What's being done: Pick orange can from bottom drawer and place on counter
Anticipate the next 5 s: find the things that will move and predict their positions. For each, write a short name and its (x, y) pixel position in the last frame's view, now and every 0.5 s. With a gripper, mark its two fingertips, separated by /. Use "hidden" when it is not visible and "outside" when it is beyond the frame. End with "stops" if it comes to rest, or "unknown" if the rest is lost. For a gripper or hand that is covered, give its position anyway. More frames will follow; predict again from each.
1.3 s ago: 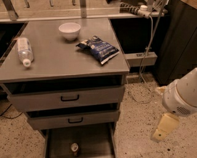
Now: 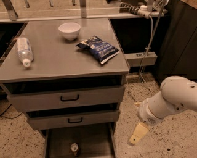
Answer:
robot gripper: (135, 104)/(130, 144) (131, 112)/(126, 149) (127, 121)/(122, 154) (125, 127)/(119, 157) (122, 130)/(117, 157) (119, 135)/(114, 157) (117, 138)/(113, 157) (114, 138)/(110, 157) (107, 135)/(103, 157) (106, 136)/(102, 157) (104, 134)/(98, 157)

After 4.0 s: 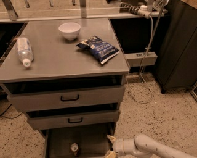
robot gripper: (107, 135)/(103, 157) (106, 136)/(102, 157) (104, 134)/(98, 157) (102, 133)/(95, 157) (99, 133)/(92, 157) (94, 133)/(87, 157) (90, 134)/(85, 157) (86, 135)/(82, 157) (83, 133)/(78, 157) (81, 134)/(77, 157) (76, 136)/(74, 157)

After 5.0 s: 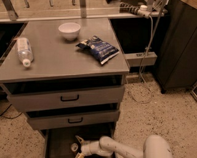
orange can: (75, 150) (75, 150) (75, 150) (74, 150) (74, 150) (75, 148) (75, 146) (75, 145) (74, 144) (73, 144) (71, 142)
robot gripper: (76, 136)/(74, 157) (74, 139)/(73, 157) (73, 141)/(71, 157) (72, 142)/(70, 156) (71, 144)/(69, 155) (73, 142)/(69, 153) (73, 140)/(69, 151) (73, 138)/(69, 150) (72, 138)/(67, 150) (70, 137)/(66, 150) (68, 135)/(63, 148)

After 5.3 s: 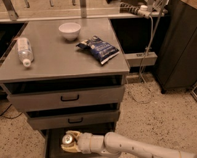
orange can: (70, 140) (67, 136) (66, 132) (66, 128) (66, 121) (67, 116) (67, 111) (70, 90) (72, 81) (70, 73) (67, 57)
robot gripper: (66, 133)/(61, 146) (64, 128)/(59, 142) (64, 124)/(58, 139) (64, 119)/(57, 134) (63, 111)/(57, 127) (63, 107)/(56, 124) (63, 102)/(56, 119) (66, 80)/(60, 97) (67, 72)/(61, 89) (65, 61)/(58, 78) (60, 42)/(52, 60)

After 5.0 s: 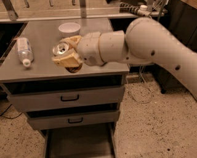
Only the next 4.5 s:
orange can: (67, 57) (66, 52) (66, 47) (65, 46) (65, 46) (61, 49) (56, 53) (54, 55) stops
robot gripper: (60, 42)/(52, 60) (59, 36)/(51, 54) (60, 31)/(51, 47) (60, 32)/(52, 45) (60, 32)/(52, 43) (56, 36)/(49, 47) (52, 40)/(44, 51) (50, 42)/(42, 53) stops

